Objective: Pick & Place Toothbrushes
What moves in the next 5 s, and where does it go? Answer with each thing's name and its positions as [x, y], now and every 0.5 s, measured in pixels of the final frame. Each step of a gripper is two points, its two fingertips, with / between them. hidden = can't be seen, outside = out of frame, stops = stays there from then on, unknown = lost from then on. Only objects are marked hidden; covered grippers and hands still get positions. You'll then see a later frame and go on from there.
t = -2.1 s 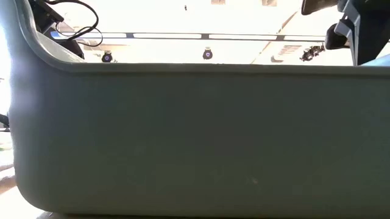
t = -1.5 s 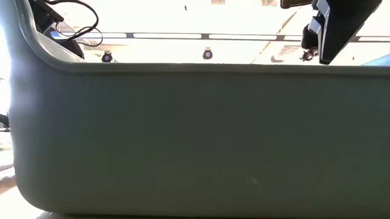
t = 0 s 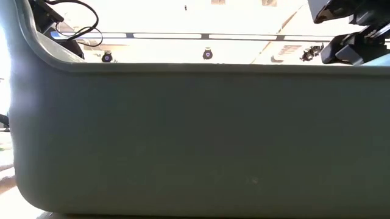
green and pink toothbrush: hidden hidden hidden hidden hidden hidden hidden hidden [265, 49] [236, 32] [208, 19]
right gripper: [373, 97]/[361, 96] [381, 119]/[368, 116] [388, 139]/[375, 135] [389, 149]/[381, 145] [389, 151]/[383, 148] [389, 153]/[386, 151] [386, 130]/[384, 129] [354, 81]/[351, 80] [271, 56]/[268, 54] [232, 27]/[230, 26] [195, 4]/[193, 3]

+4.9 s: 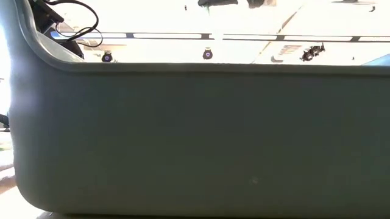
green and pink toothbrush: [213, 18] [189, 26] [177, 49] hidden hidden hidden hidden hidden hidden hidden hidden
right gripper: [200, 4]/[199, 3] [179, 15]/[177, 13] [182, 64]/[179, 62] [189, 90]/[187, 88] [195, 101]/[193, 99] [197, 102]/[194, 100] [199, 103]/[193, 99] [202, 94]/[195, 89] [207, 66]/[200, 60] [247, 49]/[243, 41] [316, 56]/[311, 51]

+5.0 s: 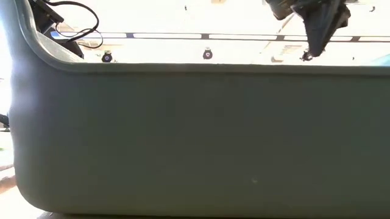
grey plastic bin: [201, 131] [201, 131] [201, 131] [201, 131] [201, 131] [201, 131] [201, 131] [199, 131] [193, 131] stops
right gripper: [316, 56]/[311, 51] [353, 44]/[346, 39] [365, 63]/[356, 58] [376, 83]/[366, 78] [375, 110]/[364, 104] [373, 129]/[362, 123] [375, 140]/[364, 133] [374, 142]/[365, 137] [364, 134]/[358, 131] [353, 117]/[345, 113] [352, 119]/[342, 114]

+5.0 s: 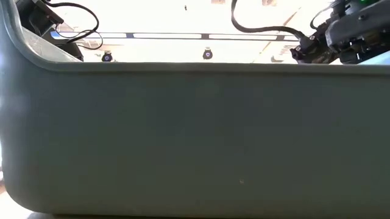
pale wrapped toothbrush: hidden hidden hidden hidden hidden hidden hidden hidden [207, 44] [191, 56] [199, 68]
right gripper: [352, 119]/[342, 114] [365, 138]/[355, 134] [370, 144]/[363, 141] [370, 143]/[368, 141] [363, 133]/[360, 131] [322, 90]/[319, 88] [279, 63]/[276, 60] [237, 41]/[235, 38] [207, 36]/[205, 32] [200, 53]/[197, 50] [204, 66]/[202, 62]

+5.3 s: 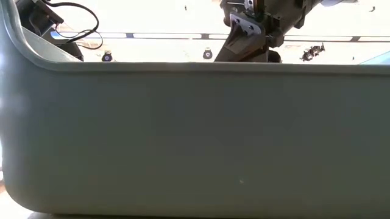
left gripper: [70, 100]/[61, 102] [70, 100]/[61, 102] [70, 100]/[61, 102] [70, 100]/[61, 102] [76, 93]/[67, 95] [82, 85]/[73, 87] [100, 96]/[91, 98] [115, 88]/[105, 89] [113, 99]/[104, 101] [112, 111]/[104, 113] [111, 123]/[104, 125]
right gripper: [207, 73]/[205, 70] [202, 73]/[206, 69] [268, 43]/[266, 34] [330, 44]/[326, 35] [287, 35]/[284, 28] [243, 25]/[243, 21] [236, 37]/[234, 33] [235, 43]/[233, 40] [237, 45]/[235, 42] [239, 47]/[237, 45] [241, 49]/[239, 47]

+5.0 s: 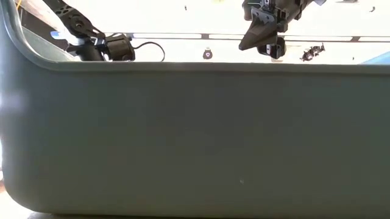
left gripper: [111, 123]/[104, 125] [117, 118]/[112, 119] [123, 113]/[120, 113] [141, 97]/[140, 98] [178, 67]/[176, 68] [207, 49]/[205, 52] [207, 85]/[205, 87] [204, 100]/[202, 102] [203, 93]/[201, 95] [203, 82]/[200, 83] [202, 71]/[199, 72]
right gripper: [241, 49]/[239, 47] [243, 43]/[241, 41] [244, 38]/[243, 35] [246, 34]/[244, 32] outside outside [266, 1]/[264, 0] stops

